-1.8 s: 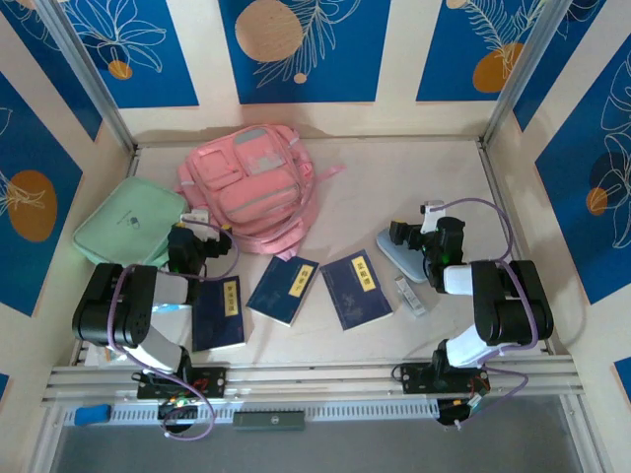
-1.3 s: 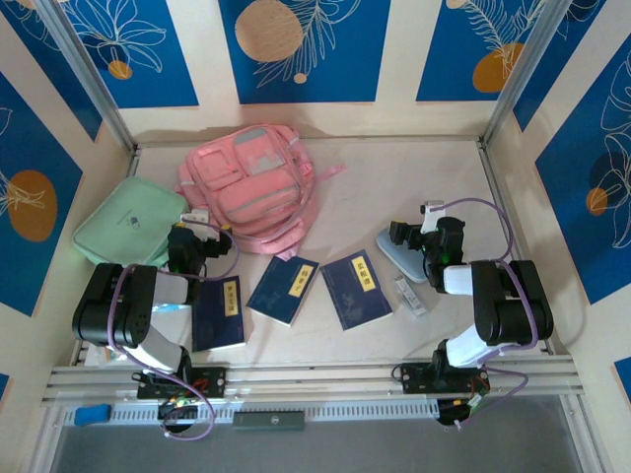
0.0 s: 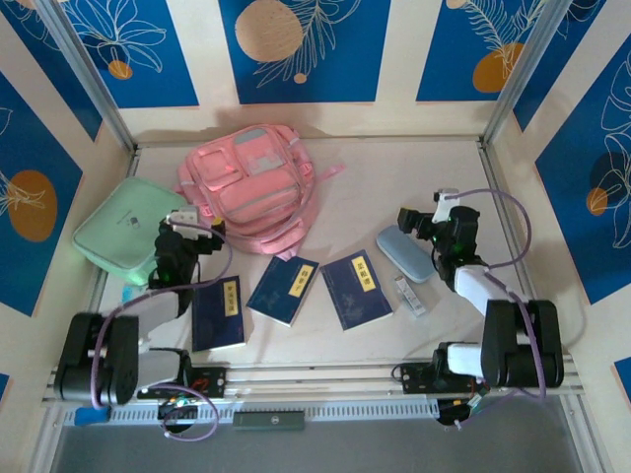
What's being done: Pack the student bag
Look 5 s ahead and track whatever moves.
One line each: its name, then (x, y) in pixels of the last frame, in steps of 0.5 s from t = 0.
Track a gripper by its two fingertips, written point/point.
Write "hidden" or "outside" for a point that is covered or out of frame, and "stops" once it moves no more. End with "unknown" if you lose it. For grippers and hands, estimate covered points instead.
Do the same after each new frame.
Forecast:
pink backpack: (249, 191) (249, 191) (249, 191) (249, 190) (249, 189) (263, 198) (280, 210) (294, 221) (293, 226) (291, 226) (305, 212)
robot's left gripper: (179, 217)/(215, 218) (177, 220)/(209, 209) (224, 229)/(256, 225) (271, 223)/(304, 232) (291, 209)/(316, 221) (308, 211)/(308, 211) (323, 199)/(324, 200) (292, 254)/(297, 267) (281, 241)/(308, 248) (256, 281)/(283, 268) (256, 267)/(282, 252)
robot's right gripper: (407, 209)/(439, 211) (420, 213)/(444, 233) (379, 229)/(407, 244) (358, 234)/(387, 249) (364, 228)/(392, 246) (372, 225)/(400, 244) (407, 215)/(432, 239) (388, 225)/(414, 247) (354, 213)/(377, 231) (340, 221)/(357, 233) (349, 214)/(350, 214)

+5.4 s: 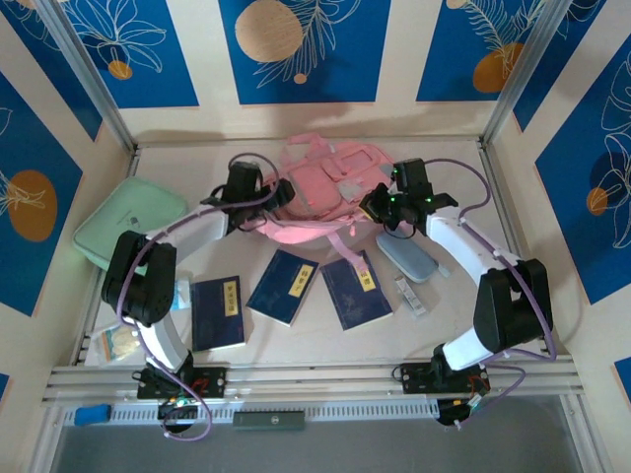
robot's left gripper: (264, 205)/(289, 193) (266, 202)/(293, 196) (323, 251)/(344, 257) (334, 243)/(353, 251) (340, 232)/(354, 238) (345, 231)/(346, 232) (333, 237)/(334, 238) (330, 243)/(331, 243) (311, 245)/(311, 245) (319, 247)/(320, 247) (318, 249)/(319, 249)
robot's right gripper: (363, 207)/(363, 208) (363, 218)/(364, 219) (364, 217)/(364, 218) (364, 218)/(365, 219) (364, 216)/(364, 217) (363, 216)/(363, 217) (363, 215)/(363, 216) (362, 215)/(363, 216) (374, 200)/(374, 201) (369, 190)/(380, 210) (328, 226)/(342, 248)

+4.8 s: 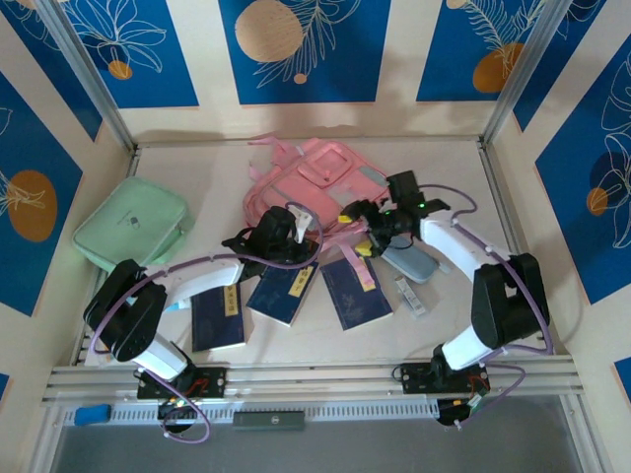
pink backpack: (317, 195) (314, 195) (315, 196) (306, 203) (306, 204) (305, 204) (300, 204) (299, 204) (296, 200) (292, 196) (288, 191)
robot's left gripper: (318, 249)/(319, 249) (317, 249)/(318, 249) (301, 248)/(301, 248) (303, 256)/(303, 256) (305, 255)/(306, 255) (295, 255)/(296, 255) (282, 252)/(283, 252) (290, 256)/(290, 256) (289, 256)/(289, 256) (256, 237)/(256, 237) (243, 230)/(244, 230)
robot's right gripper: (343, 221)/(358, 245) (327, 225)/(332, 233) (341, 213)/(342, 214) (346, 198)/(362, 211) (313, 230)/(328, 245) (325, 234)/(325, 234) (346, 209)/(358, 217) (313, 239)/(334, 259) (324, 242)/(324, 242) (348, 220)/(348, 220) (338, 220)/(338, 221)

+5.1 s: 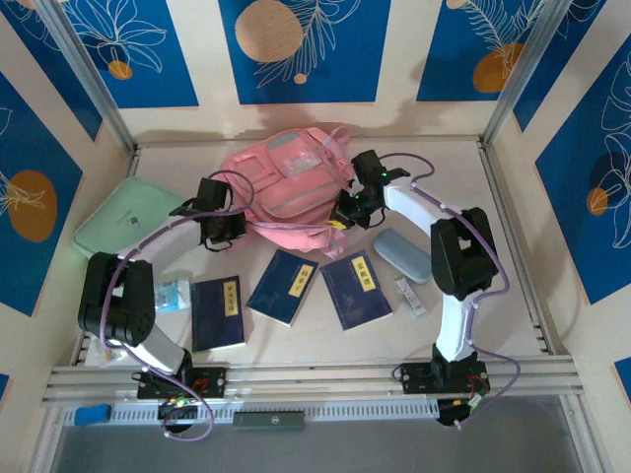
navy notebook with yellow label: (356, 290) (356, 290) (356, 290) (356, 290) (355, 291) (354, 292) (353, 292) (352, 292) (352, 292) (351, 293) (348, 276)
robot's left gripper: (240, 229)/(241, 229) (243, 230)/(243, 229) (247, 239)/(260, 235) (296, 287)/(312, 282) (318, 297)/(333, 293) (328, 293)/(339, 290) (325, 296)/(335, 294) (325, 295)/(336, 294) (325, 295)/(336, 294) (325, 295)/(336, 294) (322, 291)/(338, 289)
robot's right gripper: (334, 223)/(334, 223) (333, 223)/(333, 223) (338, 222)/(356, 230) (366, 284)/(388, 293) (365, 303)/(389, 311) (370, 298)/(393, 309) (365, 300)/(388, 310) (357, 301)/(381, 309) (358, 302)/(373, 307) (367, 303)/(372, 305) (370, 298)/(370, 298)

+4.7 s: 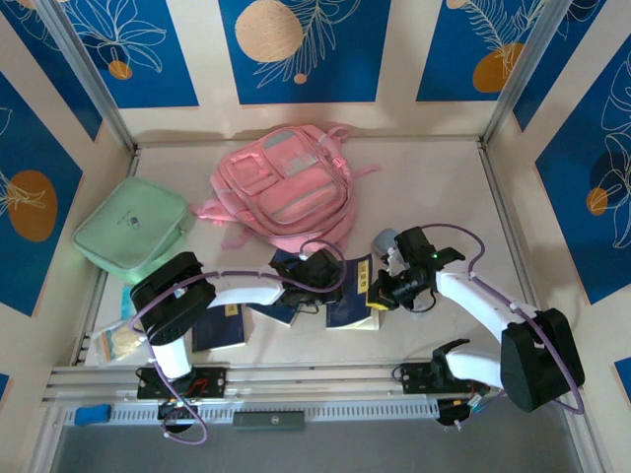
navy notebook with yellow label: (351, 293) (347, 264) (335, 239) (318, 221) (315, 210) (325, 204) (327, 200) (342, 201) (384, 206) (395, 209) (394, 212)
robot's left gripper: (325, 295)/(337, 294) (314, 266)/(333, 263) (285, 233)/(305, 222) (301, 226)/(313, 215) (305, 221)/(307, 219) (317, 214)/(318, 213) (322, 208)/(323, 206) (313, 218)/(322, 213) (306, 213)/(323, 223) (306, 201)/(322, 214) (312, 205)/(313, 206)
robot's right gripper: (369, 303)/(370, 304) (368, 284)/(368, 284) (356, 241)/(356, 241) (336, 228)/(336, 228) (336, 233)/(336, 233) (338, 226)/(350, 238) (336, 220)/(339, 227) (346, 225)/(346, 226) (393, 224)/(394, 226) (398, 227)/(399, 229) (398, 229)/(400, 231)

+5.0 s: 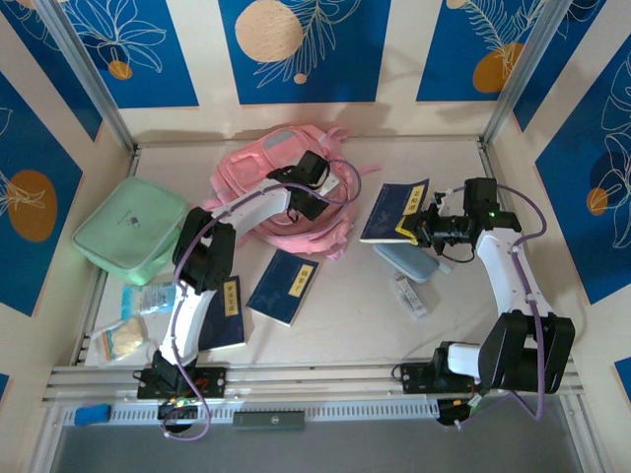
pink backpack: (286, 190) (284, 192) (285, 201) (285, 202) (286, 203) (286, 203) (286, 203) (285, 202) (284, 202) (283, 198) (280, 192)
navy notebook with yellow label: (394, 212) (392, 216) (339, 224) (312, 212) (289, 202) (287, 201) (289, 194) hidden hidden hidden hidden
robot's left gripper: (312, 205)/(313, 206) (299, 180)/(299, 180) (284, 163)/(285, 164) (284, 161)/(285, 162) (282, 158)/(283, 158) (285, 160)/(286, 160) (285, 161)/(286, 162) (287, 184)/(292, 186) (260, 247)/(276, 246) (250, 289)/(269, 285) (259, 300)/(280, 298)
robot's right gripper: (398, 229)/(400, 231) (396, 234)/(397, 236) (348, 241)/(350, 242) (306, 214)/(307, 215) (304, 214)/(315, 219) (305, 235)/(307, 235) (320, 196)/(321, 196) (328, 220)/(334, 222) (331, 285)/(341, 287) (313, 270)/(321, 272) (309, 250)/(317, 252)

